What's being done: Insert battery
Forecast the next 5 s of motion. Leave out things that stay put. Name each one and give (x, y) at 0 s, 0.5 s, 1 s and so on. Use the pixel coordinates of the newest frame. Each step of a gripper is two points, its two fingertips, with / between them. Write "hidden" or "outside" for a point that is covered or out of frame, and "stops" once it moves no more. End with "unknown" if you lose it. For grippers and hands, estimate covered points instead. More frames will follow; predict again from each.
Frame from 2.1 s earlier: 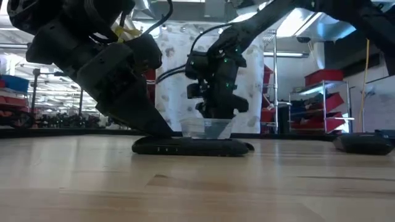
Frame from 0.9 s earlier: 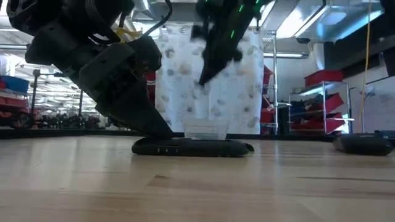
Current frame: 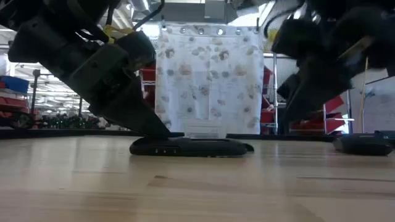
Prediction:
black remote control: (188, 147) (188, 147) (188, 147) (188, 147) (188, 147) (188, 147) (187, 147) (186, 147) (183, 147) (177, 148) (171, 148)
silver and black battery: hidden hidden hidden hidden hidden hidden hidden (223, 158) (222, 159) (230, 166) (239, 174)
right gripper: (280, 123)/(283, 126) (280, 95)/(284, 99) outside outside outside outside outside (202, 123)/(209, 129) (224, 149)/(234, 158) (232, 119)/(272, 127) (237, 75)/(312, 81)

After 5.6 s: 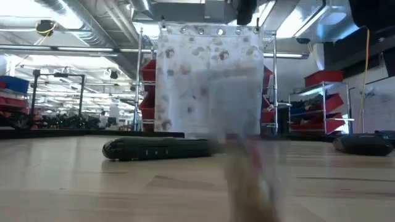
silver and black battery: (250, 184) hidden hidden hidden (277, 215) (334, 217) hidden hidden hidden hidden hidden
left gripper: outside (123, 39)/(120, 32) (125, 46)/(125, 40) (124, 56)/(125, 51) (121, 64)/(124, 59) (120, 69)/(123, 65) (126, 77)/(129, 73) (134, 87)/(137, 83) (126, 97)/(129, 93) (107, 96)/(112, 91) (116, 106)/(120, 102)
right gripper: (243, 22)/(361, 26) (296, 28)/(379, 17) (339, 124)/(392, 133) (279, 164)/(308, 179) (235, 173)/(249, 187) (260, 184)/(312, 194) (284, 178)/(374, 176) (279, 125)/(333, 117) (259, 94)/(294, 102) (225, 54)/(235, 62) (205, 99)/(211, 102)

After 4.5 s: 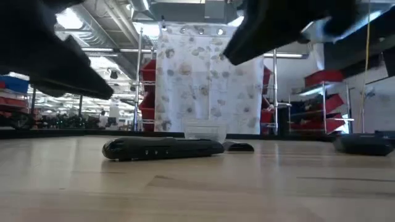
clear plastic container: (206, 130) (206, 130) (202, 130) (197, 130) (196, 130) (196, 130) (197, 130) (199, 130) (203, 130) (209, 130) (209, 130)
left gripper: (107, 96)/(112, 91) (116, 106)/(120, 102) (120, 114)/(124, 110) (113, 117)/(117, 112) (107, 116)/(112, 112) (107, 116)/(112, 112) (106, 116)/(111, 112) (104, 117)/(109, 112) (102, 117)/(107, 112) (102, 116)/(107, 111) (100, 117)/(104, 112)
right gripper: (225, 54)/(235, 62) (205, 99)/(211, 102) (189, 128)/(194, 130) (187, 132)/(191, 134) (185, 129)/(189, 131) (179, 128)/(183, 129) (185, 129)/(188, 130) (197, 132)/(201, 133) (208, 135)/(213, 136) (208, 138)/(213, 138) (201, 123)/(205, 124)

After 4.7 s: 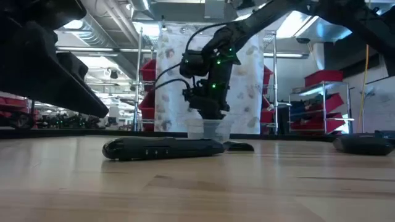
silver and black battery: hidden (202, 112) hidden hidden hidden hidden hidden hidden hidden hidden (168, 200)
left gripper: (102, 115)/(107, 111) (98, 118)/(102, 113) (94, 120)/(99, 115) (94, 120)/(99, 115) (93, 123)/(99, 117) (93, 123)/(99, 117) (93, 123)/(98, 118) (93, 123)/(98, 118) (93, 120)/(99, 115) (94, 117)/(99, 112) (109, 110)/(114, 105)
right gripper: (206, 138)/(210, 138) (198, 113)/(201, 115) (201, 125)/(204, 125) (197, 136)/(201, 136) (200, 138)/(204, 139) (207, 136)/(211, 137) (203, 139)/(208, 139) (202, 137)/(207, 137) (199, 127)/(203, 129) (195, 117)/(200, 121) (189, 109)/(194, 113)

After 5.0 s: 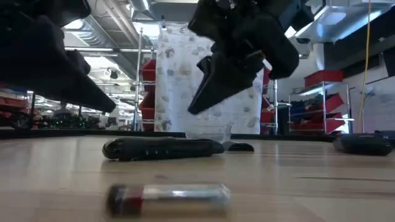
silver and black battery: (168, 200) hidden hidden hidden (65, 201) (17, 187) hidden hidden hidden (89, 161) (116, 149)
left gripper: (109, 110)/(114, 105) (104, 113)/(110, 107) (105, 113)/(110, 108) (103, 113)/(108, 108) (98, 116)/(103, 110) (94, 120)/(100, 113) outside outside outside (28, 149)/(42, 144) (29, 147)/(42, 142)
right gripper: (189, 109)/(194, 113) (238, 37)/(259, 48) (190, 120)/(293, 129) (156, 172)/(194, 214) (119, 139)/(106, 160) (17, 129)/(0, 134) (14, 169)/(11, 186) (35, 168)/(37, 182) (56, 167)/(64, 177) (79, 160)/(91, 168) (116, 135)/(126, 142)

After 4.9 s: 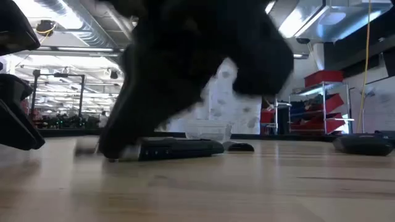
silver and black battery: (107, 150) (148, 147) (154, 178) (143, 203) (62, 193) hidden (27, 160) (35, 158) (56, 155) (66, 153) (77, 151)
left gripper: (29, 148)/(43, 143) (28, 143)/(42, 139) (37, 139)/(48, 136) (47, 136)/(55, 131) (41, 124)/(49, 119) (13, 66)/(20, 58) (1, 56)/(7, 49) outside outside outside outside
right gripper: (101, 147)/(111, 155) (180, 86)/(185, 89) (186, 59)/(193, 67) (221, 178)/(239, 206) (188, 120)/(201, 136) (144, 82)/(162, 105) (88, 85)/(102, 101) (39, 124)/(46, 131) (38, 153)/(27, 158) (45, 154)/(36, 153) (61, 152)/(58, 156)

